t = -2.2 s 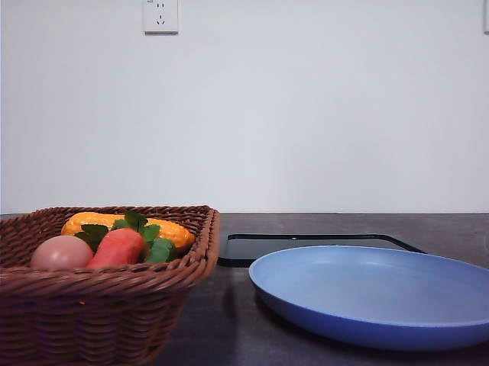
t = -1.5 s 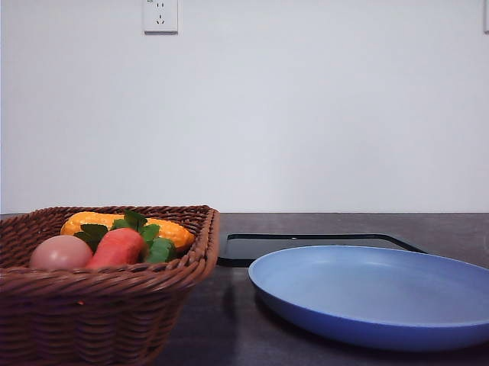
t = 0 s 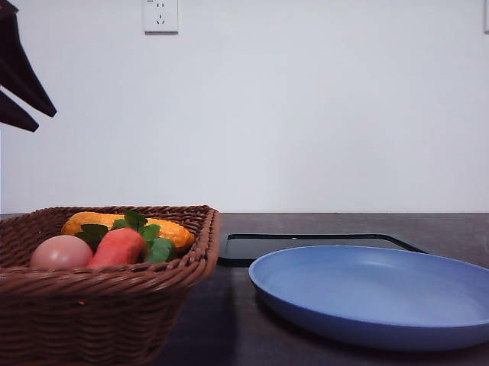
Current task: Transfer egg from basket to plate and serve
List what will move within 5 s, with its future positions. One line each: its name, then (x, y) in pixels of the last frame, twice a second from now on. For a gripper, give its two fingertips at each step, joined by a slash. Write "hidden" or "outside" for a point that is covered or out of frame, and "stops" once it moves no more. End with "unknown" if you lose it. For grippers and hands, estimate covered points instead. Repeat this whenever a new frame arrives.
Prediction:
brown egg: (62, 257) (62, 257) (62, 257) (62, 257) (62, 257) (61, 257) (59, 258) (70, 244) (158, 132) (238, 76) (302, 134)
blue plate: (384, 297) (384, 297) (385, 296) (392, 278) (414, 192) (419, 173) (420, 171) (418, 168) (398, 167) (382, 171) (375, 186)
robot's left gripper: (42, 128)/(59, 114) (41, 131)/(65, 111) (41, 131)/(65, 111) (41, 132)/(66, 112) (15, 140)/(55, 120) (49, 204)/(92, 194) (37, 268)/(81, 265) (52, 275)/(73, 273) (92, 168)/(109, 166) (274, 45)/(290, 36) (338, 163)/(357, 159)
robot's right gripper: (487, 163)/outside (483, 253)/outside (471, 289)/(481, 295) (472, 268)/(472, 268) outside outside outside outside outside (456, 171)/(456, 171) (448, 184)/(448, 184)

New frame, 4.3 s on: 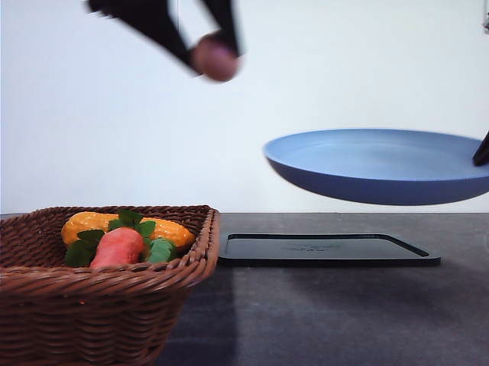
brown egg: (216, 57) (281, 115) (342, 170) (364, 191) (382, 208) (346, 214) (309, 220) (293, 222) stops
blue plate: (385, 166) (377, 181) (370, 196) (367, 215) (351, 224) (338, 229) (324, 234) (319, 236) stops
robot's left gripper: (205, 76)/(220, 69) (329, 103)/(348, 96) (336, 183)/(362, 180) (330, 163)/(381, 152) (237, 21)/outside outside outside outside outside (49, 3)/(49, 3) (30, 83)/(30, 83)
robot's right gripper: (472, 153)/(472, 153) (448, 183)/(448, 183) (449, 185)/(449, 185) (453, 204)/(453, 204) (426, 215)/(426, 215) (374, 220)/(374, 220) (367, 229)/(367, 229) (369, 230)/(384, 239) (385, 142)/(388, 144) (400, 40)/(400, 40) (429, 48)/(429, 48)

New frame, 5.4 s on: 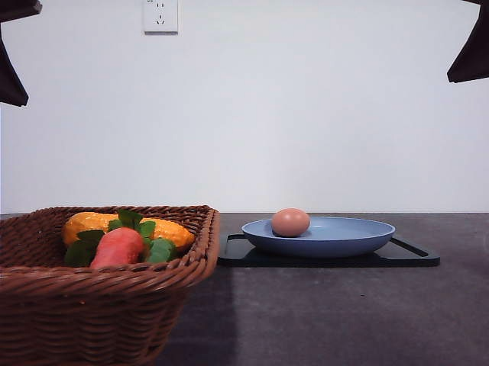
robot's left gripper: (29, 101)/(29, 101) (26, 101)/(26, 101) outside outside outside outside stops
robot's right gripper: (442, 70)/(442, 70) (442, 70)/(442, 70) (442, 69)/(442, 69) (442, 69)/(442, 69) (442, 69)/(442, 69) (442, 69)/(442, 69) (442, 68)/(442, 68) outside outside outside outside

